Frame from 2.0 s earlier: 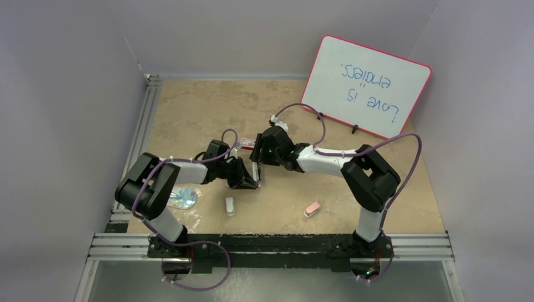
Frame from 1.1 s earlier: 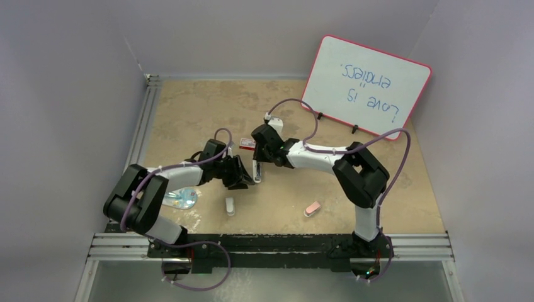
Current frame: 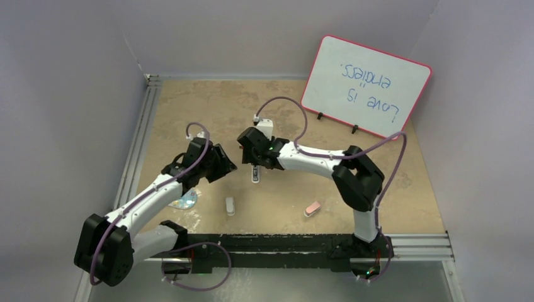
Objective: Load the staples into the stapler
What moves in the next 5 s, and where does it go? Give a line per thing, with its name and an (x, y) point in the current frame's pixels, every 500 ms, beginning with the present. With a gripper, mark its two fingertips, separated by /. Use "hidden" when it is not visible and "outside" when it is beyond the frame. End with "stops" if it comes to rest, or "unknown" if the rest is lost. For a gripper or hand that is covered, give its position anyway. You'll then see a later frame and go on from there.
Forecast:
small pink stapler: (313, 209) (313, 209) (313, 209) (312, 209) (301, 201) (288, 191) (285, 190) (284, 190) (277, 187) (268, 180) (266, 176)
robot's left gripper: (225, 173)/(236, 167) (226, 163)/(237, 159) (228, 161)/(239, 157) (227, 160)/(238, 156) (227, 161)/(238, 157) (230, 164)/(241, 160) (233, 166)/(245, 162) (238, 169)/(250, 165) (246, 176)/(258, 171) (260, 185)/(265, 183) (263, 184)/(266, 183)
robot's right gripper: (247, 157)/(262, 158) (278, 160)/(293, 163) (306, 188)/(323, 196) (307, 199)/(321, 207) (301, 195)/(308, 197) (281, 185)/(293, 186) (281, 193)/(292, 194) (282, 191)/(288, 192) (277, 184)/(282, 185) (269, 181)/(273, 183) (268, 179)/(272, 180)

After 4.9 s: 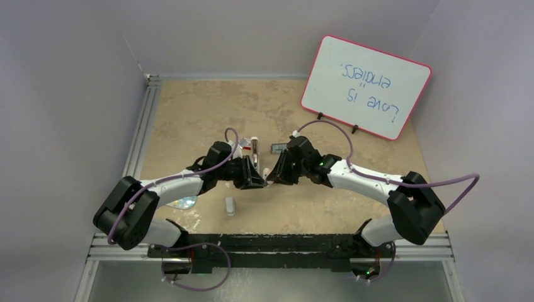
robot's left gripper: (263, 185)/(266, 183) (263, 184)/(266, 182) (264, 182)/(265, 182) (263, 182)/(264, 182) (266, 190)/(267, 190) (269, 185)/(270, 185) (269, 183)/(270, 183) (265, 181)/(270, 180) (243, 172)/(252, 170) (235, 171)/(244, 169) (236, 168)/(244, 166)
robot's right gripper: (268, 179)/(272, 181) (267, 178)/(271, 180) (270, 177)/(274, 179) (275, 171)/(279, 172) (278, 163)/(283, 164) (272, 166)/(287, 171) (269, 168)/(278, 172) (266, 170)/(271, 172) (269, 169)/(276, 170) stops

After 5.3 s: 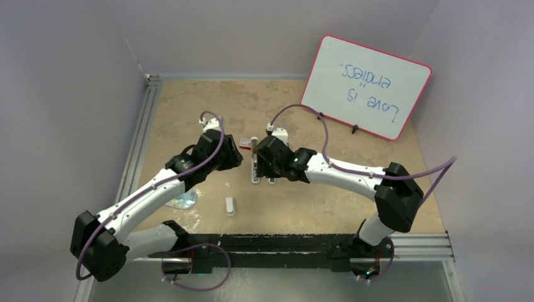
small white stapler: (230, 206) hidden hidden hidden hidden (254, 198) (254, 194) (253, 194) (254, 194) (258, 198) (261, 199)
robot's left gripper: (232, 159)/(241, 157) (204, 126)/(216, 123) (208, 137)/(223, 134) (209, 144)/(224, 141) (221, 169)/(235, 164) (237, 195)/(246, 191) (247, 201)/(252, 198) (250, 198)/(252, 197) (252, 199)/(252, 198) (255, 202)/(256, 202) (257, 204)/(258, 203)
robot's right gripper: (257, 171)/(270, 171) (226, 201)/(242, 196) (225, 212)/(238, 206) (232, 209)/(237, 207) (248, 200)/(253, 199) (255, 199)/(259, 200) (254, 196)/(258, 197) (253, 197)/(257, 197) (254, 196)/(259, 197) (262, 197)/(266, 197) (263, 184)/(269, 185)

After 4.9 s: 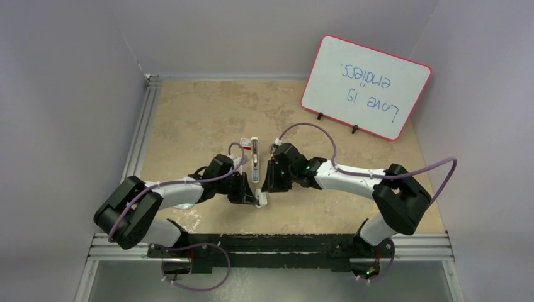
small white stapler: (261, 199) (262, 200) (262, 200) (262, 200) (264, 196) (264, 194) (264, 194) (264, 194) (264, 194) (263, 194) (253, 190)
robot's left gripper: (256, 202)/(257, 202) (257, 204)/(258, 204) (258, 205)/(259, 205) (258, 204)/(259, 204) (258, 202)/(259, 202) (257, 204)/(258, 204) (253, 205)/(256, 204) (247, 195)/(251, 194) (229, 155)/(236, 154) (222, 154)/(230, 153) (219, 151)/(225, 150)
robot's right gripper: (263, 189)/(269, 190) (261, 184)/(273, 185) (259, 206)/(268, 206) (267, 198)/(271, 198) (266, 185)/(271, 186) (264, 178)/(271, 179) (263, 177)/(275, 179) (259, 183)/(276, 185) (262, 191)/(276, 193) (262, 192)/(269, 194) (248, 188)/(255, 188)

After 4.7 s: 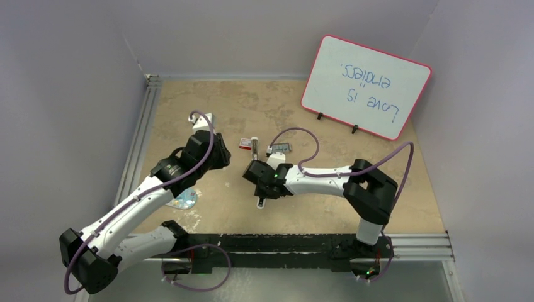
small white stapler: (263, 194) (247, 188) (238, 184) stops
robot's left gripper: (223, 154)/(229, 154) (212, 146)/(218, 144) (205, 144)/(211, 143) (204, 145)/(212, 143) (213, 150)/(223, 147) (224, 147)/(234, 145) stops
robot's right gripper: (260, 192)/(267, 193) (242, 187)/(249, 186) (232, 183)/(238, 182) (232, 181)/(244, 178) (261, 150)/(268, 150) (284, 141)/(288, 141) (284, 142)/(288, 141) (283, 143)/(288, 142) stops

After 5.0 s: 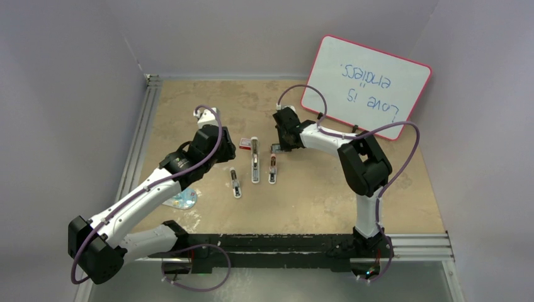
robot's left gripper: (225, 148)/(234, 147) (225, 148)/(234, 146) (224, 148)/(233, 146) (225, 148)/(233, 146) (224, 149)/(233, 147) (224, 149)/(233, 147) (223, 150)/(232, 149) (223, 151)/(232, 149) (222, 151)/(231, 149) (217, 138)/(227, 137) (217, 140)/(227, 139)
robot's right gripper: (284, 146)/(288, 146) (285, 146)/(288, 146) (285, 141)/(287, 141) (289, 161)/(292, 161) (285, 174)/(289, 174) (284, 175)/(291, 175) (286, 175)/(290, 175) (287, 176)/(289, 176) (282, 170)/(284, 171) (271, 170)/(273, 171) (272, 171)/(274, 172)

